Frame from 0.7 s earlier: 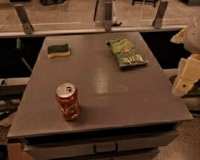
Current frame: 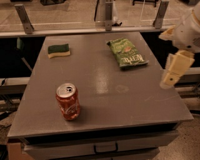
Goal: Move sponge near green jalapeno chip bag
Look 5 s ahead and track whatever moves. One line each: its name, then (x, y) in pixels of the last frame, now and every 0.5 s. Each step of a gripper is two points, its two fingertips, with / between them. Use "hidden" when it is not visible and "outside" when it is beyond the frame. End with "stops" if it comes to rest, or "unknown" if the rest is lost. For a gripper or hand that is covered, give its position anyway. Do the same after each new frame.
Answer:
green and yellow sponge: (59, 51) (59, 51) (59, 51) (59, 51) (59, 51) (59, 51) (59, 51) (59, 51) (56, 52) (54, 52) (60, 53)
robot gripper with yellow fingers: (164, 86)/(160, 37) (134, 73)/(130, 28) (115, 66)/(111, 23) (103, 63)/(100, 22) (91, 61)/(92, 21) (72, 57)/(77, 22) (62, 57)/(70, 28) (55, 60)/(63, 36) (54, 60)/(60, 43) (55, 58)/(59, 49) (62, 58)/(65, 50)

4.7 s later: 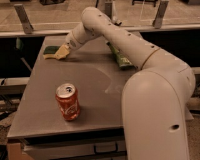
green and yellow sponge: (54, 52) (62, 53) (70, 53) (81, 56) (97, 66) (116, 75) (128, 78) (135, 76) (134, 73) stops
robot gripper with yellow fingers: (57, 57)/(59, 50) (65, 58)/(68, 51) (73, 60)/(76, 51) (83, 64)/(87, 55) (99, 74)/(102, 65) (117, 84)/(120, 74) (129, 87)/(132, 77) (135, 85)/(138, 75) (132, 82)/(137, 69) (128, 82)/(137, 65) (136, 78)/(147, 61)

